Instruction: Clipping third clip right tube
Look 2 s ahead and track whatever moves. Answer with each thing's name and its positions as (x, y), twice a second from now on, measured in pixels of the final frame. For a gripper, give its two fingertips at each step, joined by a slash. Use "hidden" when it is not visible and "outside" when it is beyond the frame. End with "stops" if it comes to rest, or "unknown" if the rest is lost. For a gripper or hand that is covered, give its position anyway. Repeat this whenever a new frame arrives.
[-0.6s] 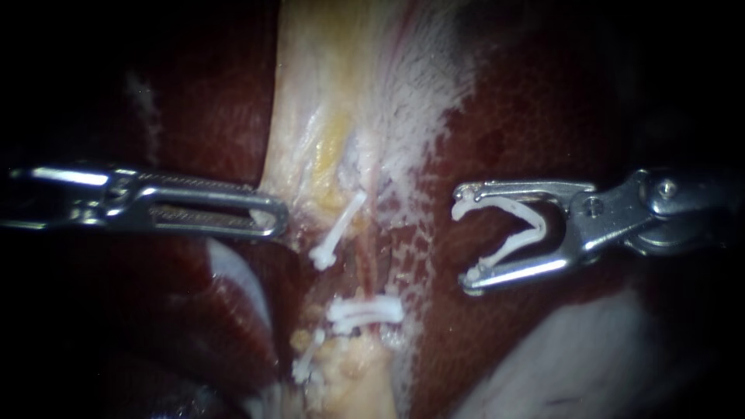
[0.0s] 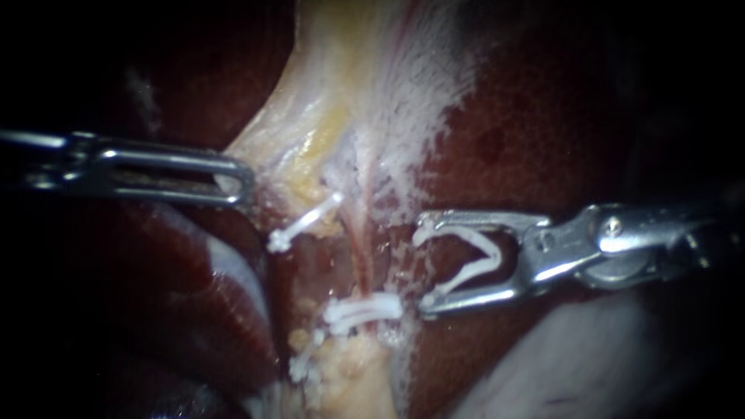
white surgical clip: (461, 258) (410, 280) (376, 281) (357, 284) (357, 287)
left gripper: (251, 186)/(248, 180) (226, 181)/(222, 173) (231, 196)/(227, 186) stops
right gripper: (418, 221)/(420, 311) (371, 245)/(370, 325) (342, 243)/(333, 321) (320, 253)/(315, 324) (318, 274)/(313, 311)

